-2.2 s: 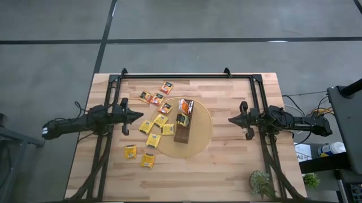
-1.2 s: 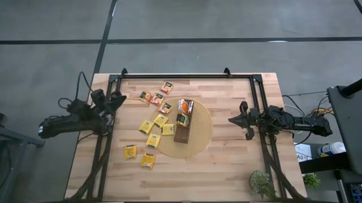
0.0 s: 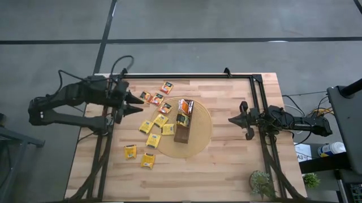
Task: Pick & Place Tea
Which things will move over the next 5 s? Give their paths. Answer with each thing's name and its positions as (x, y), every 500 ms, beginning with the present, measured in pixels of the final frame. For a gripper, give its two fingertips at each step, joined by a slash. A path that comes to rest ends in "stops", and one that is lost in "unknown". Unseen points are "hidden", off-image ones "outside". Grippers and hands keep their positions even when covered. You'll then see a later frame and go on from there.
robot's left gripper: (144, 101)/(143, 108) (138, 111)/(139, 118) (135, 126)/(134, 132) (133, 132)/(133, 138) (132, 135)/(133, 141) (130, 139)/(131, 146) (131, 140)/(132, 150) (130, 141)/(133, 150) (132, 144)/(135, 152) (132, 145)/(134, 154) (128, 145)/(130, 154)

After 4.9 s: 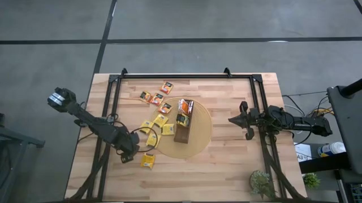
robot's left gripper: (128, 145)/(130, 154) (128, 145)/(130, 154) (128, 144)/(130, 153) (129, 145)/(130, 154) (129, 146)/(131, 155) (129, 146)/(131, 155) (131, 147)/(132, 155) (132, 151)/(132, 152) (140, 142)/(140, 142) (152, 121)/(152, 121) (163, 113)/(163, 113)

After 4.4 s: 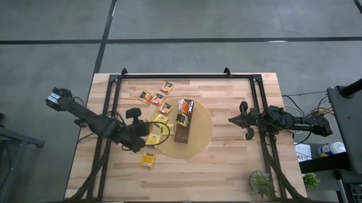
yellow-orange tea bag: hidden hidden (172, 111) (179, 105) (176, 113) (176, 113) (176, 112) (175, 113) (173, 115) (174, 114) (176, 112)
robot's left gripper: (150, 123)/(150, 123) (162, 115)/(162, 115) (174, 110)/(174, 110) (179, 103)/(179, 103) (176, 110)/(176, 110) (176, 108)/(176, 108) (176, 107)/(176, 107) (176, 108)/(176, 109) (173, 113)/(173, 113) (175, 111)/(175, 111) (176, 108)/(176, 108)
robot's right gripper: (229, 120)/(229, 120) (229, 120)/(229, 120) (229, 120)/(229, 120) (229, 120)/(229, 120) (231, 116)/(231, 116) (234, 102)/(234, 102) (230, 96)/(230, 95) (213, 99)/(212, 95) (196, 106)/(192, 99) (184, 108)/(180, 102) (183, 109)/(179, 102)

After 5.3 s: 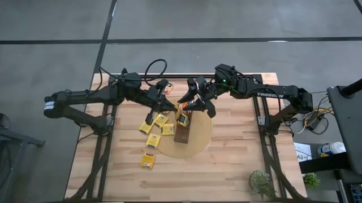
yellow-orange tea bag: (177, 111) (178, 110) (179, 109) (180, 110) (180, 110) (180, 110) (180, 111) (181, 114) (182, 116) (182, 121) (182, 126)
robot's left gripper: (177, 107)/(176, 107) (178, 107)/(178, 107) (178, 107)/(178, 107) (181, 108)/(180, 108) (180, 108)/(180, 108) (181, 106)/(180, 108) (182, 102)/(178, 111) (175, 110)/(172, 118) (168, 106)/(166, 114) (166, 102)/(166, 110) (166, 102)/(165, 110)
robot's right gripper: (183, 108)/(179, 102) (183, 108)/(179, 102) (183, 108)/(179, 102) (183, 108)/(179, 102) (182, 106)/(182, 106) (181, 105)/(181, 105) (182, 106)/(182, 106) (184, 109)/(184, 109) (186, 112)/(186, 112) (187, 120)/(187, 120) (184, 129)/(184, 129)

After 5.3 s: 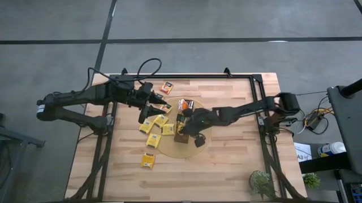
robot's left gripper: (165, 101)/(164, 110) (164, 101)/(163, 109) (164, 101)/(163, 109) (164, 101)/(163, 109) (164, 101)/(163, 109) (164, 101)/(163, 109) (160, 120)/(157, 127) (150, 142)/(146, 151) (147, 154)/(144, 163) stops
robot's right gripper: (180, 132)/(180, 132) (176, 134)/(176, 134) (177, 134)/(177, 134) (178, 135)/(178, 135) (177, 137)/(176, 134) (171, 135)/(170, 130) (176, 135)/(175, 130) (185, 140)/(184, 135) (188, 144)/(188, 140) (189, 147)/(188, 144) (189, 147)/(188, 144)

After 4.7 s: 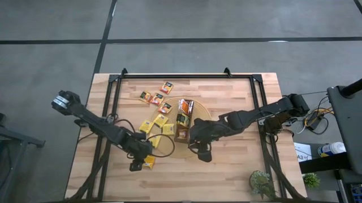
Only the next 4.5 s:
robot's left gripper: (147, 155)/(145, 164) (147, 154)/(146, 162) (148, 151)/(147, 160) (149, 152)/(148, 161) (148, 157)/(148, 157) (146, 155)/(146, 155) (155, 143)/(155, 143) (164, 131)/(164, 131) (171, 126)/(171, 126) (176, 129)/(176, 129)
robot's right gripper: (189, 147)/(188, 144) (188, 146)/(188, 143) (188, 145)/(188, 142) (188, 145)/(188, 142) (188, 145)/(188, 142) (188, 145)/(188, 142) (188, 144)/(188, 142) (189, 143)/(189, 141) (198, 144)/(197, 142) (205, 141)/(204, 139)

